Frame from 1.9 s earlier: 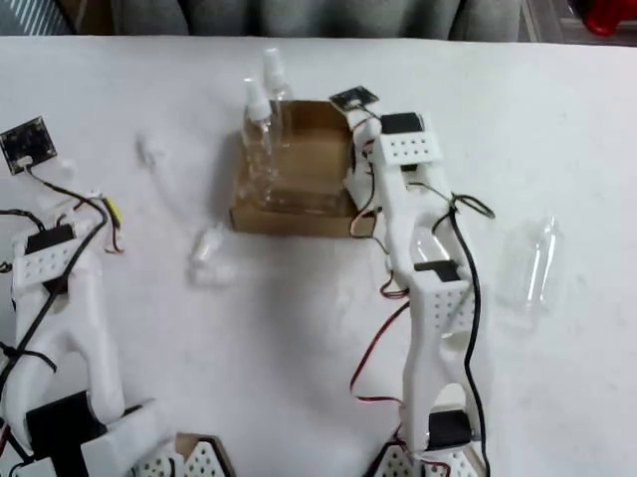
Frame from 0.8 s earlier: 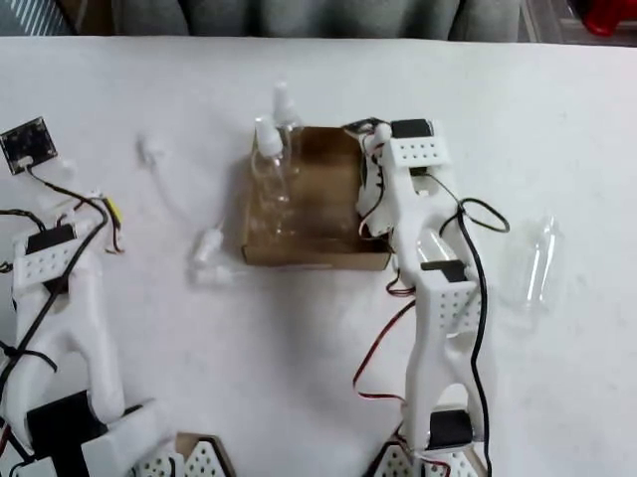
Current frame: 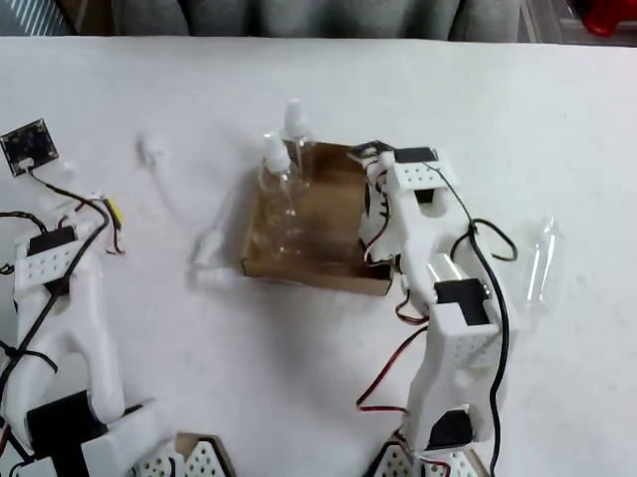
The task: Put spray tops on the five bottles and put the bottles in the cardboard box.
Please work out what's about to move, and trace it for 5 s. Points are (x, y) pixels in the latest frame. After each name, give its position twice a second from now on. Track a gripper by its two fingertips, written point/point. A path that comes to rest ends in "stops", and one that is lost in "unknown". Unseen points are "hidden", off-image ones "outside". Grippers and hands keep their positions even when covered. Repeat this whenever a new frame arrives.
clear plastic bottle: (309, 248) (309, 248) (309, 248) (309, 248) (309, 248) (309, 248) (309, 250) (309, 251) (309, 251) (320, 242) (352, 242)
right gripper: (376, 236)/(394, 235) (373, 229)/(394, 217) (356, 242)/(367, 217) (338, 255)/(339, 218) (328, 263)/(324, 220) (322, 268)/(319, 227) (322, 270)/(320, 230) (323, 271)/(324, 233) (326, 269)/(327, 232) (340, 263)/(341, 223) (367, 267)/(375, 226)

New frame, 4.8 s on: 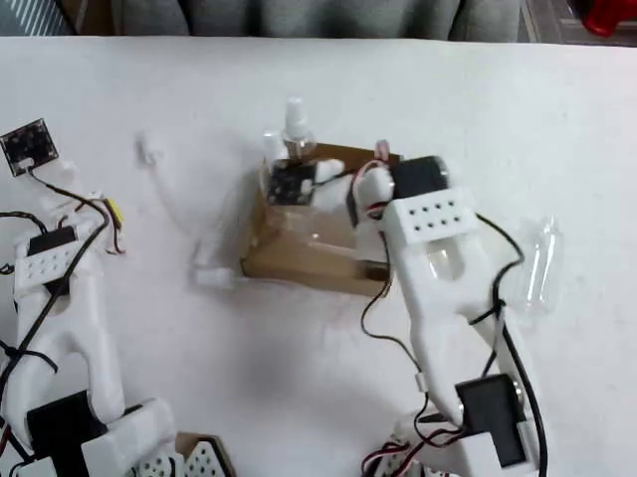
clear plastic bottle: (336, 235) (375, 253) (414, 272) (316, 311) (256, 337) (255, 340) (255, 339) (248, 339) (240, 343) (232, 349) (223, 356)
left gripper: (88, 230)/(116, 219) (89, 231)/(117, 220) (90, 232)/(117, 221) (90, 232)/(117, 221) (94, 234)/(122, 225) (131, 256)/(165, 252) (193, 296)/(246, 302) (203, 317)/(293, 341) (207, 326)/(301, 353) (207, 325)/(283, 346) (207, 325)/(265, 340)
right gripper: (358, 258)/(360, 217) (381, 280)/(397, 239) (403, 301)/(433, 261) (313, 340)/(338, 300) (265, 365)/(290, 325) (291, 362)/(319, 322) (325, 348)/(355, 314) stops

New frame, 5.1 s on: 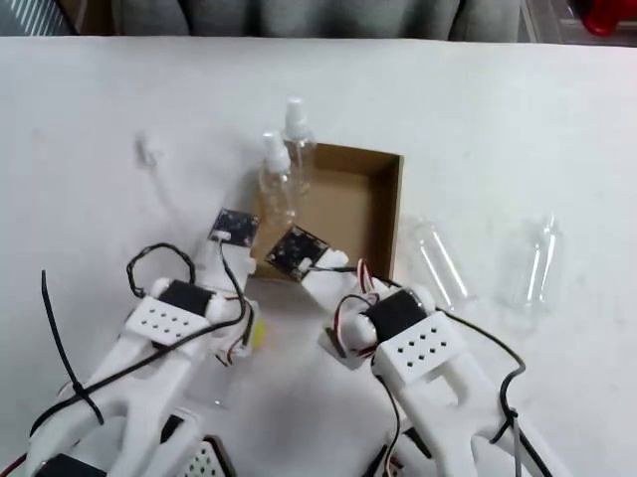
clear plastic bottle: (221, 358) (221, 360) (221, 361) (220, 361) (219, 361) (217, 354) (212, 353) (209, 355) (208, 359) (190, 338) (81, 291)
left gripper: (207, 325)/(260, 338) (208, 325)/(263, 338) (209, 325)/(264, 339) (209, 326)/(262, 341) (210, 327)/(261, 344) (207, 319)/(257, 334) (202, 315)/(255, 329) (199, 318)/(253, 330) (197, 321)/(250, 335) (172, 301)/(226, 309) (49, 264)/(101, 253)
right gripper: (328, 348)/(357, 314) (331, 346)/(360, 312) (332, 345)/(361, 311) (332, 345)/(361, 311) (332, 345)/(361, 311) (332, 345)/(361, 311) (332, 347)/(361, 313) (332, 347)/(361, 313) (332, 348)/(361, 314) (332, 348)/(361, 314) (315, 352)/(341, 316)

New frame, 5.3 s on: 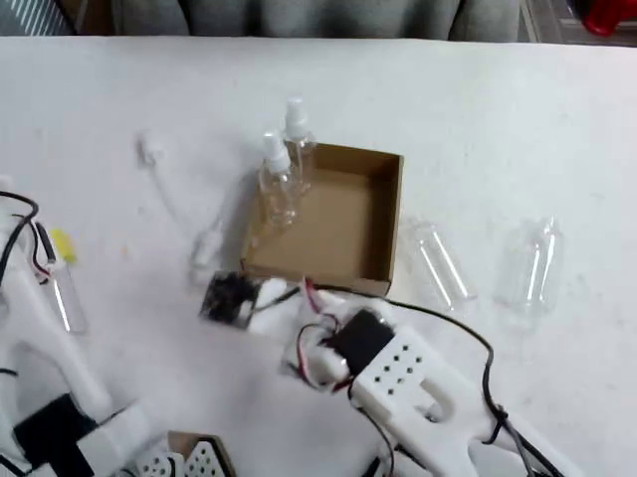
clear plastic bottle: (52, 284) (29, 273) (13, 266) (13, 266) (13, 266) (13, 266) (13, 266) (30, 260) (72, 247) (122, 241) (169, 238)
white spray top: (229, 278) hidden hidden hidden hidden (229, 278) (227, 278) (228, 274) (235, 266) hidden (370, 280)
white spray top: (212, 241) (212, 241) (212, 241) (212, 241) (212, 241) (212, 241) (212, 241) hidden hidden (219, 229) (219, 229)
left gripper: (17, 260)/(68, 244) (0, 250)/(42, 232) (0, 243)/(14, 221) (0, 243)/(14, 221) (0, 243)/(14, 221) (0, 243)/(14, 221) (0, 243)/(15, 220) (8, 234)/(33, 214) (34, 213)/(83, 201) (92, 217)/(149, 214) (147, 223)/(208, 231)
right gripper: (291, 369)/(308, 328) (238, 348)/(248, 306) (208, 320)/(214, 278) (204, 307)/(210, 267) (200, 294)/(207, 256) (210, 297)/(214, 260) (210, 294)/(214, 264) (212, 282)/(217, 263) (229, 276)/(240, 257) (290, 296)/(304, 278) (346, 270)/(371, 254)

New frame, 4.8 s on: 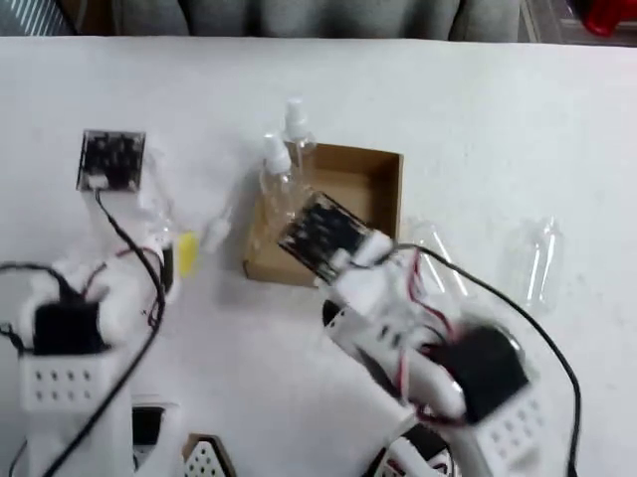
clear plastic bottle: (152, 236) (193, 241) (222, 251) (234, 250) (237, 240) stops
white spray top: (348, 323) (402, 215) (354, 147) (305, 106) (278, 80) (272, 52) (271, 49) (262, 72) (249, 118) (244, 153) (252, 172)
left gripper: (129, 233)/(190, 236) (174, 210)/(234, 223) (208, 215)/(264, 229) (220, 212)/(275, 230) (224, 201)/(278, 220) (225, 196)/(280, 217) stops
right gripper: (324, 313)/(339, 296) (379, 205)/(419, 191) (325, 133)/(385, 127) (277, 89)/(336, 84) (251, 63)/(302, 57) (242, 38)/(294, 29) (241, 34)/(295, 24) (235, 55)/(284, 47) (222, 105)/(267, 94) (217, 141)/(259, 126) (225, 159)/(267, 137)

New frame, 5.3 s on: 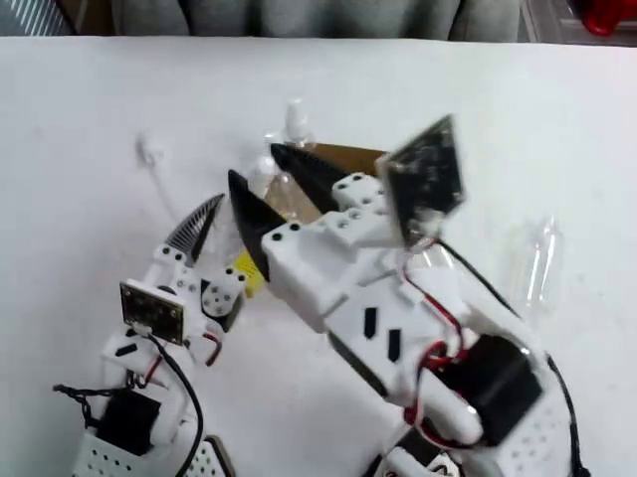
clear plastic bottle: (236, 235) (236, 235) (235, 235) (235, 235) (233, 232) (233, 233) (233, 233) (234, 233) (232, 230) (230, 221) (233, 207)
white spray top: (257, 183) (255, 182) (244, 182) (239, 187) (234, 183) (232, 183) (233, 184) (234, 185) (225, 179) (213, 168) (218, 151)
left gripper: (224, 193)/(279, 215) (223, 193)/(278, 214) (221, 194)/(276, 215) (222, 194)/(277, 216) (217, 191)/(272, 211) (217, 192)/(273, 214) (217, 193)/(274, 213) (218, 193)/(274, 213) (210, 190)/(271, 204) (200, 180)/(268, 189) (206, 165)/(272, 173)
right gripper: (230, 169)/(272, 144) (273, 146)/(294, 137) (270, 143)/(282, 141) (258, 149)/(270, 146) (294, 167)/(307, 164) (238, 99)/(251, 96) (262, 116)/(275, 113) (285, 133)/(300, 129) (359, 195)/(374, 191) (448, 277)/(463, 275) (459, 311)/(473, 310)

